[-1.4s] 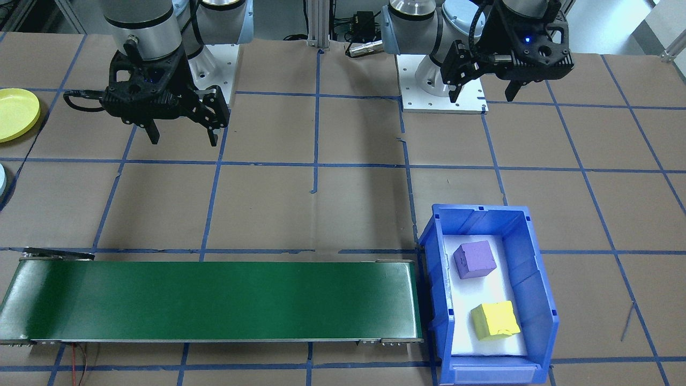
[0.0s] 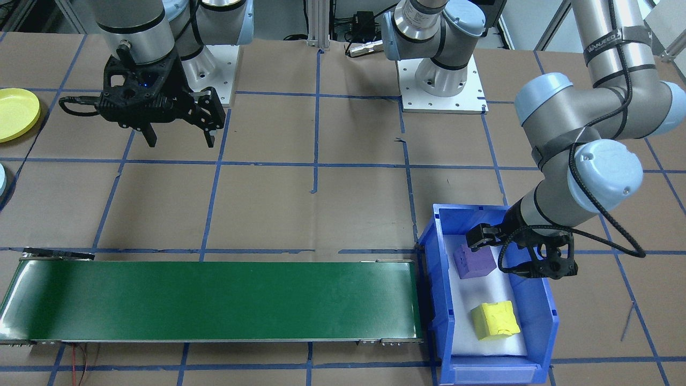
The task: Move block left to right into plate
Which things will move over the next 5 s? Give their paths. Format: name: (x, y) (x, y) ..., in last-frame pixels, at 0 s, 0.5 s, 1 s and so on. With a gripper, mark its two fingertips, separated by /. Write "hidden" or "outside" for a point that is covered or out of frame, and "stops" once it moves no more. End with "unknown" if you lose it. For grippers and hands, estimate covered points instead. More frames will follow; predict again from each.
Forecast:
purple block: (475, 259) (480, 261) (486, 262) (457, 270) (412, 282) (380, 288) (368, 288) (354, 288) (337, 288) (321, 288) (305, 288)
left gripper: (152, 146)/(210, 147) (152, 146)/(210, 147) (152, 146)/(210, 147) (152, 146)/(210, 147) (151, 145)/(209, 146) (147, 150)/(204, 150) (136, 163)/(192, 162) (134, 201)/(188, 198) (145, 238)/(196, 234) (158, 272)/(207, 266) (170, 288)/(216, 284)
right gripper: (472, 248)/(512, 268) (473, 253)/(509, 271) (473, 259)/(505, 275) (441, 268)/(471, 282) (395, 279)/(424, 292) (365, 282)/(396, 294) (361, 275)/(398, 285) (426, 276)/(470, 289) (456, 292)/(499, 308) (469, 310)/(509, 329) (476, 310)/(514, 327)

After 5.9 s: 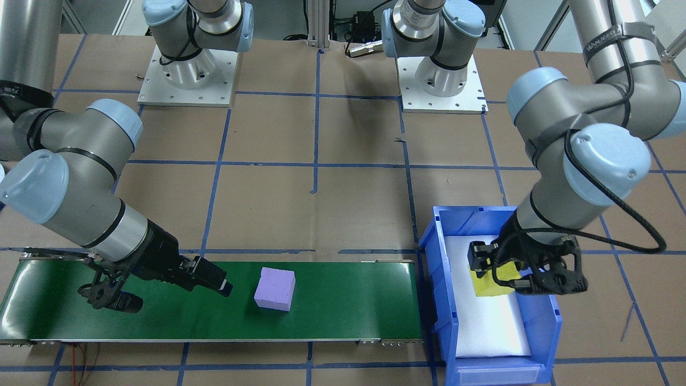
purple block: (274, 288) (258, 288) (241, 289) (225, 289) (208, 289) (181, 289) (149, 289) hidden hidden hidden hidden
yellow block: (495, 278) (430, 279) (394, 282) (381, 287) (368, 291) (352, 293) (335, 293) (318, 293) (301, 293) (283, 293) (265, 293)
left gripper: (191, 288)/(229, 293) (194, 292)/(230, 298) (193, 295)/(228, 301) (190, 297)/(224, 303) (187, 299)/(220, 305) (162, 299)/(199, 300) (126, 298)/(171, 292) outside outside outside outside
right gripper: (477, 273)/(514, 285) (409, 274)/(445, 285) (381, 265)/(417, 274) (384, 249)/(423, 253) (386, 233)/(429, 233) (415, 189)/(465, 188) (457, 132)/(515, 131) (462, 126)/(520, 126) (465, 122)/(523, 122) stops

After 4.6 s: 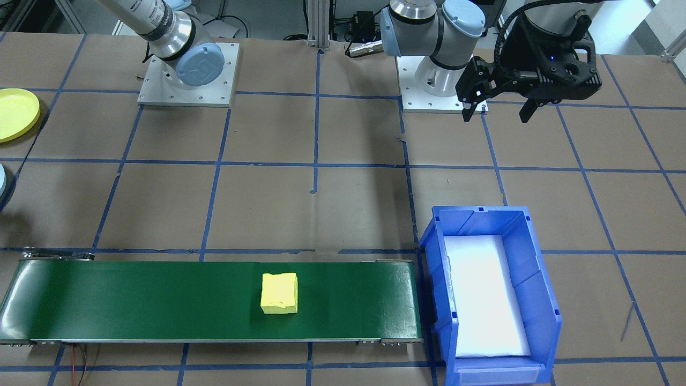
yellow block: (279, 293) (262, 293) (244, 293) (227, 293) (210, 293) (193, 293) (171, 292) (149, 291) (132, 291) hidden hidden
left gripper: outside outside outside (52, 245)/(99, 248) (120, 280)/(162, 286) (142, 295)/(181, 302) (134, 298)/(175, 297) (119, 297)/(163, 288) (107, 297)/(154, 281) outside outside

